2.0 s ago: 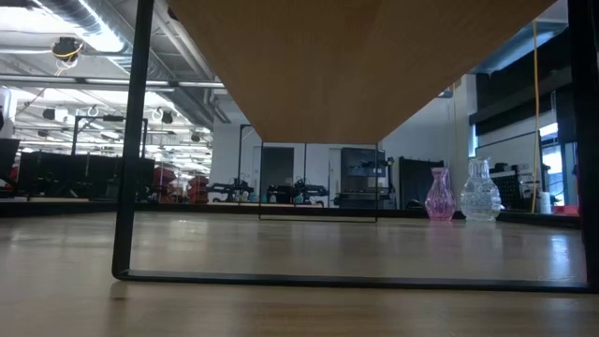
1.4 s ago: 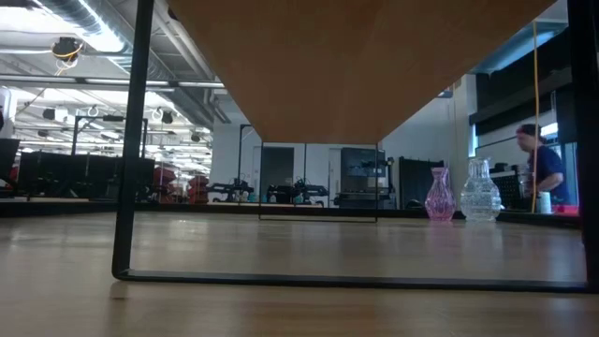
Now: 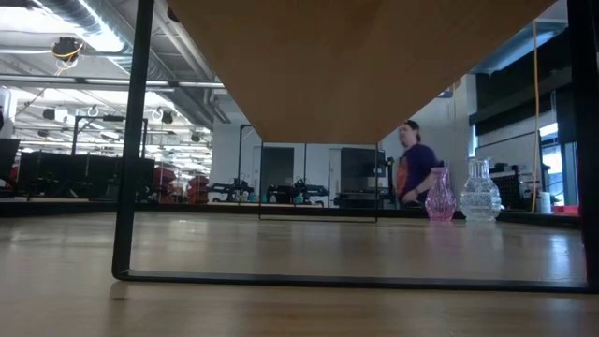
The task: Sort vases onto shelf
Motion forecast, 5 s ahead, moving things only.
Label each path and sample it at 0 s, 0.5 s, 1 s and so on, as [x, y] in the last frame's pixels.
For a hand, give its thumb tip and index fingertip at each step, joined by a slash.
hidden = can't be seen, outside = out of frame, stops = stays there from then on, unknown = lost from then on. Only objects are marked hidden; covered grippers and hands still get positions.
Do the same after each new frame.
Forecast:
hand on the right: [402, 198]/[402, 203] [350, 199]/[351, 205] [298, 201]/[299, 207] [246, 202]/[247, 209] [134, 199]/[135, 208] outside outside outside outside outside outside

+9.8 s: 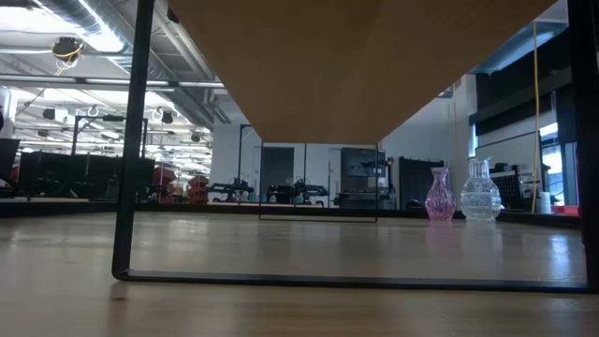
hand on the left: outside outside outside outside outside outside outside [33, 120]/[39, 128] [112, 133]/[118, 141] [197, 138]/[202, 146] [285, 136]/[291, 143]
hand on the right: outside outside outside outside outside outside outside outside [111, 164]/[122, 174] [212, 166]/[222, 175] [306, 162]/[320, 172]

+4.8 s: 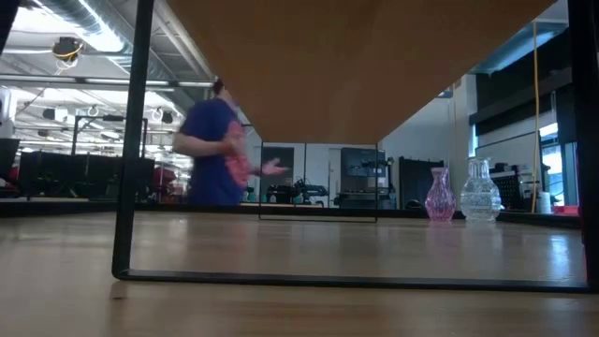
hand on the left: [240, 137]/[244, 145] [348, 135]/[356, 141] [445, 131]/[455, 139] [541, 124]/[558, 135] [516, 133]/[528, 142] [490, 142]/[498, 150] [450, 151]/[453, 157] [350, 160]/[350, 166] [251, 168]/[247, 175] outside outside
hand on the right: [278, 159]/[289, 168] [356, 166]/[371, 175] [464, 167]/[478, 175] [547, 166]/[561, 171] [538, 170]/[544, 174] [529, 173]/[527, 178] [506, 179]/[499, 184] [423, 193]/[422, 198] [341, 207]/[346, 213] [205, 204]/[210, 212] outside

